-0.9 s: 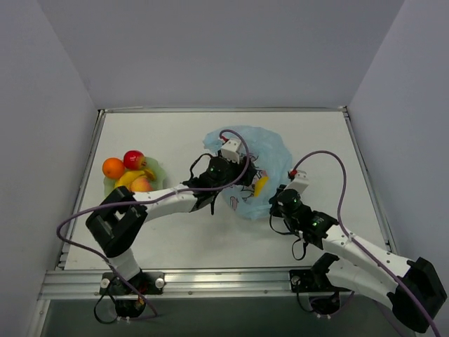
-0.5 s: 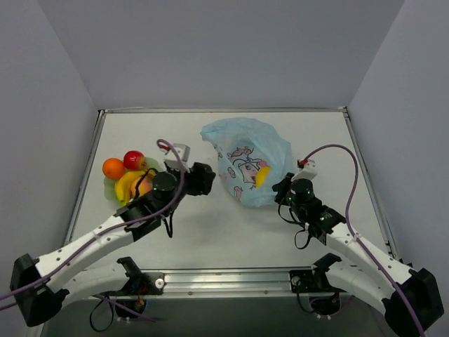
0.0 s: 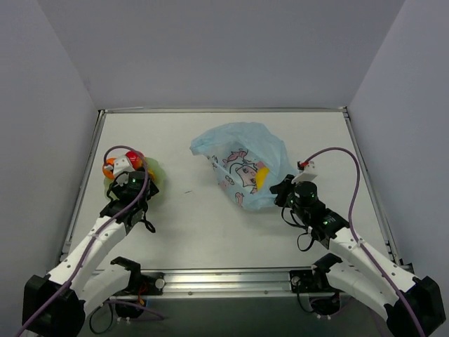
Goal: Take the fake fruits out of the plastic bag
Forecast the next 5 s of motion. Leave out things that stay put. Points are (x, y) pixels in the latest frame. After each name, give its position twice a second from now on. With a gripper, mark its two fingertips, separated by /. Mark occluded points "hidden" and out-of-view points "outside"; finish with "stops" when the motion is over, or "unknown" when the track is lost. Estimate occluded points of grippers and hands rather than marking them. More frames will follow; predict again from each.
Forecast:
light blue plastic bag: (246, 164) (246, 164) (246, 165) (246, 168) (253, 173) (255, 178) (256, 180) (257, 179) (254, 177) (250, 171) (248, 168)
yellow mango: (260, 178) (260, 178) (260, 179) (261, 181) (265, 185) (267, 191) (271, 194) (269, 191) (253, 185) (237, 185) (199, 187)
robot's left gripper: (136, 190)/(150, 183) (131, 176)/(144, 168) (126, 177)/(145, 165) (161, 171)/(177, 166) (233, 173)/(246, 178) (255, 175)/(266, 183) (265, 194)/(279, 206) (269, 193)/(275, 198) (254, 183)/(260, 187) (236, 195)/(243, 199) (184, 196)/(192, 198)
robot's right gripper: (272, 188)/(272, 188) (270, 190)/(270, 190) (271, 190)/(271, 190) (276, 192)/(276, 192) (286, 197)/(286, 197) (290, 204)/(290, 204) (292, 209)/(292, 209) (289, 209)/(289, 209) (285, 209)/(285, 209) (281, 203)/(281, 203) (279, 189)/(279, 189)

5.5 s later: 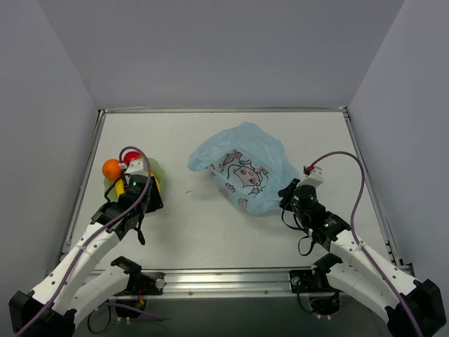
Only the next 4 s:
light blue plastic bag: (246, 166) (246, 167) (246, 167) (246, 167) (247, 168) (253, 179) stops
yellow mango: (151, 187) hidden hidden hidden hidden (131, 193) (132, 196) (133, 196) (137, 199)
robot's left gripper: (152, 198)/(161, 196) (146, 205)/(154, 203) (140, 207)/(148, 204) (141, 209)/(152, 204) (144, 202)/(158, 196) (194, 183)/(212, 184) (201, 185)/(221, 193) (177, 170)/(200, 179) (112, 166)/(140, 172)
robot's right gripper: (280, 192)/(280, 192) (280, 193)/(280, 193) (280, 193)/(280, 193) (280, 193)/(280, 193) (281, 193)/(281, 193) (285, 209)/(285, 210) (300, 181)/(315, 192) (330, 151)/(353, 166) (390, 177)/(405, 185)

